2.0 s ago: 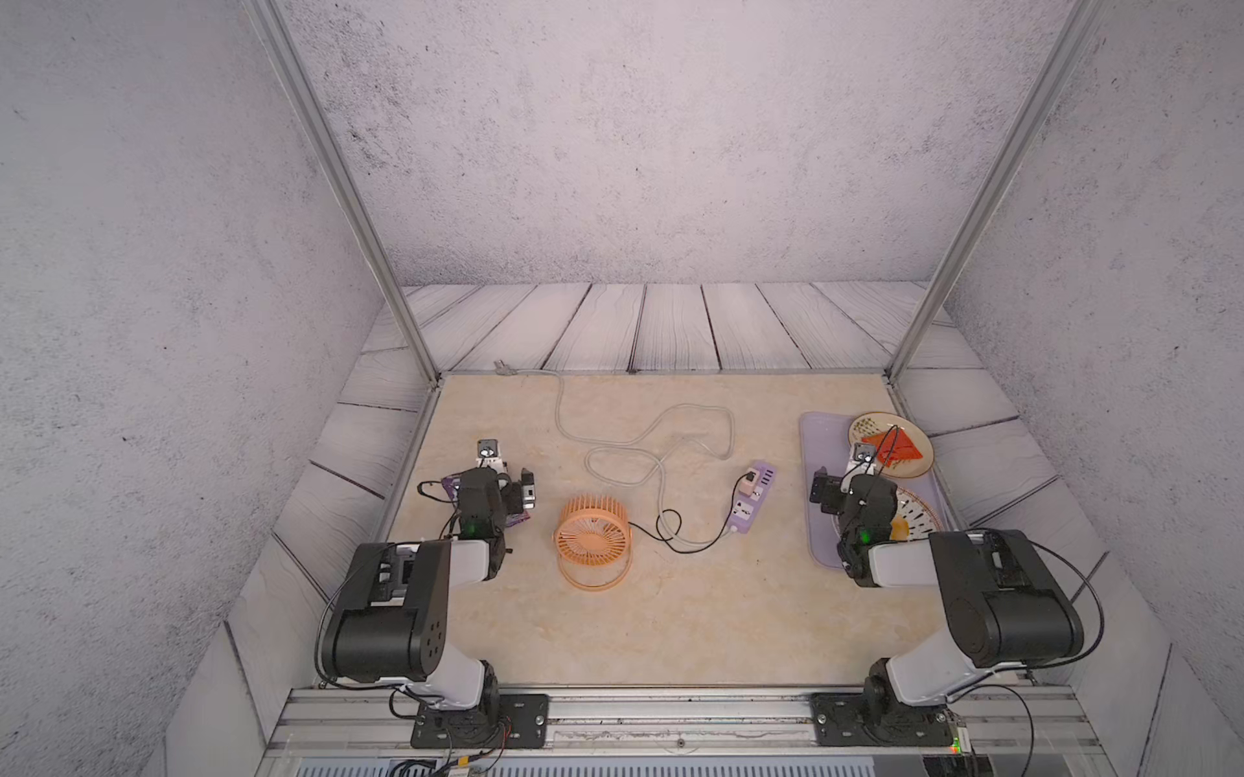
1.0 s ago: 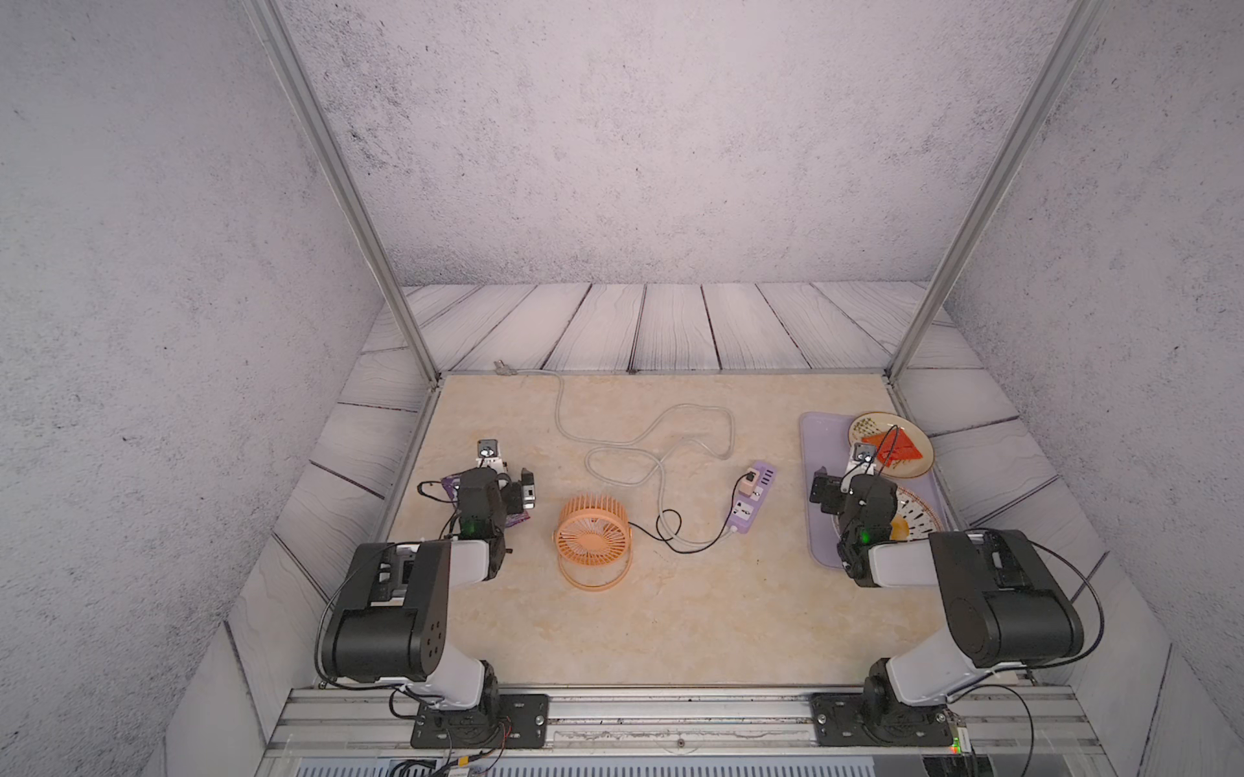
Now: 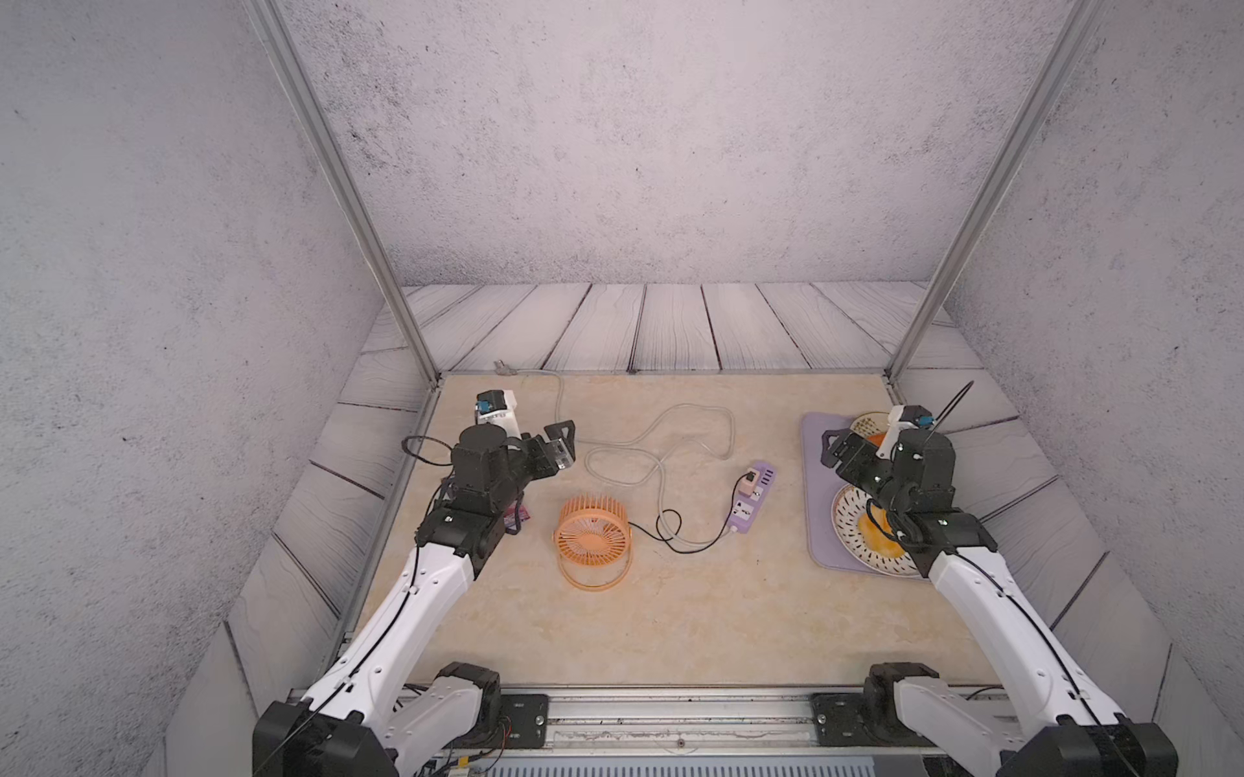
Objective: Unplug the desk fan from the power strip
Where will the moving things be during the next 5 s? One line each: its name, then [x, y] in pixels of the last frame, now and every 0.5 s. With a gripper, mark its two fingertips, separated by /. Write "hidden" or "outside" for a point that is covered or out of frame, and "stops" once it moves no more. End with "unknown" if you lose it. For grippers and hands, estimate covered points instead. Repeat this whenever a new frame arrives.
purple power strip: [750, 497] [750, 497] [750, 497] [750, 497] [750, 497] [751, 497] [750, 506] [745, 529] stops
fan plug with black cord: [748, 484] [748, 484] [748, 484] hidden hidden hidden hidden [739, 524] stops
robot's left gripper: [529, 437]/[571, 425] [657, 502]/[691, 514] [730, 521]/[768, 542] [742, 507]/[782, 525] [723, 496]/[764, 513] [722, 513]/[755, 530] [727, 522]/[748, 535] [712, 554]/[732, 572] [701, 559]/[732, 590] [695, 566]/[726, 598] [727, 545]/[759, 581]
robot's right gripper: [825, 433]/[863, 456] [812, 477]/[847, 499] [832, 498]/[872, 522] [836, 510]/[879, 534] [837, 511]/[880, 535] [835, 515]/[878, 540] [831, 520]/[872, 544] [816, 530]/[855, 552] stops

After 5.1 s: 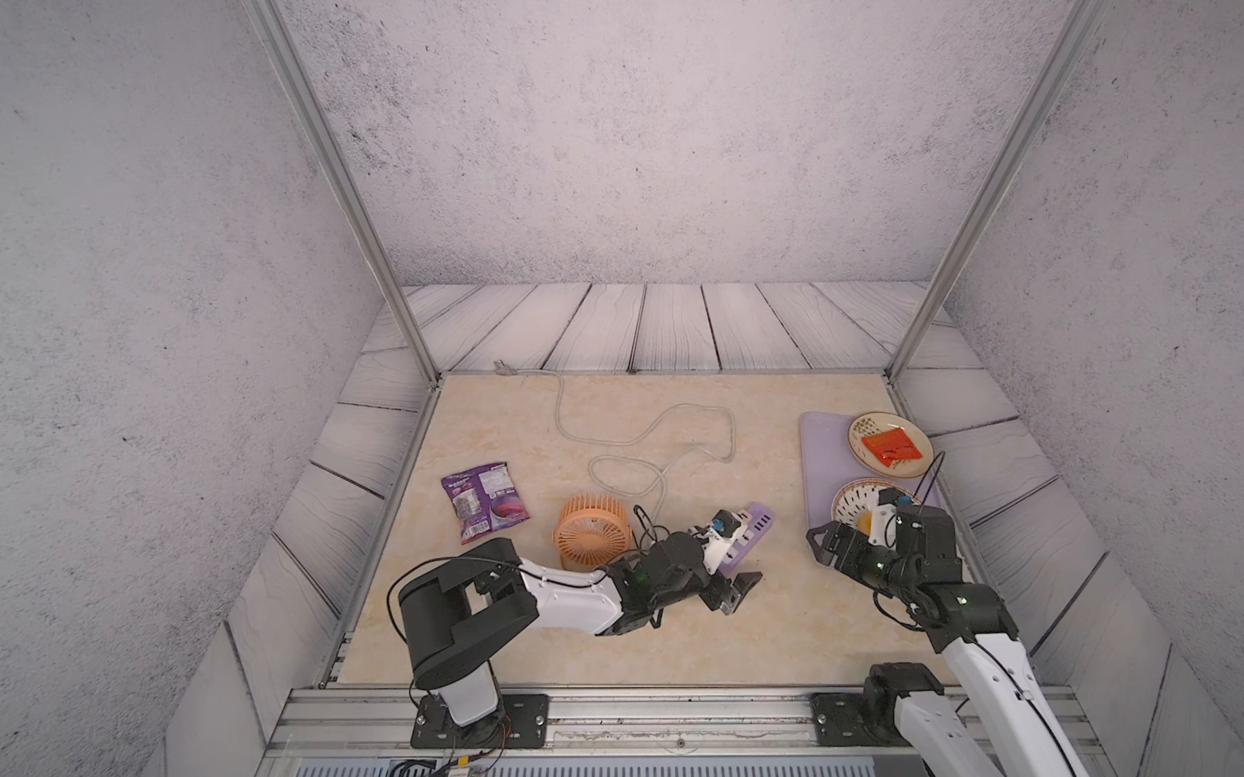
robot's left gripper: [726, 541]/[759, 575] [712, 527]/[746, 555] [704, 536]/[734, 559] [710, 541]/[739, 566] [711, 552]/[731, 572] [717, 557]/[737, 578] [720, 563]/[739, 585] [717, 566]/[736, 587] [713, 563]/[737, 591] [721, 560]/[743, 586] [724, 560]/[742, 582]
robot's right gripper: [808, 533]/[846, 553] [808, 533]/[846, 553] [808, 534]/[845, 554] [807, 535]/[845, 555] [808, 535]/[845, 554] [806, 536]/[843, 556] [791, 547]/[827, 563] [763, 538]/[798, 544] [765, 540]/[800, 546] stops

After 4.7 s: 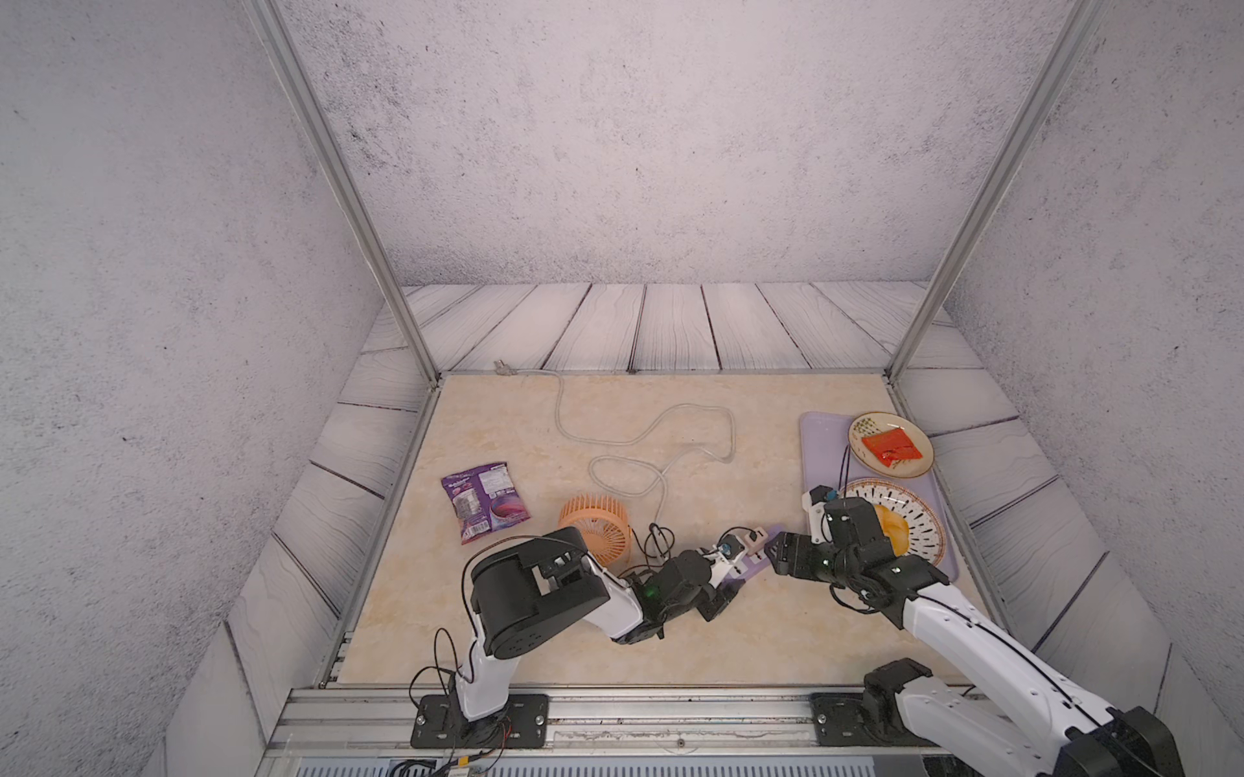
robot's right gripper: [765, 548]/[801, 554] [764, 550]/[800, 556] [762, 553]/[799, 558] [756, 553]/[793, 555] [749, 541]/[782, 541] [744, 541]/[773, 539] stops

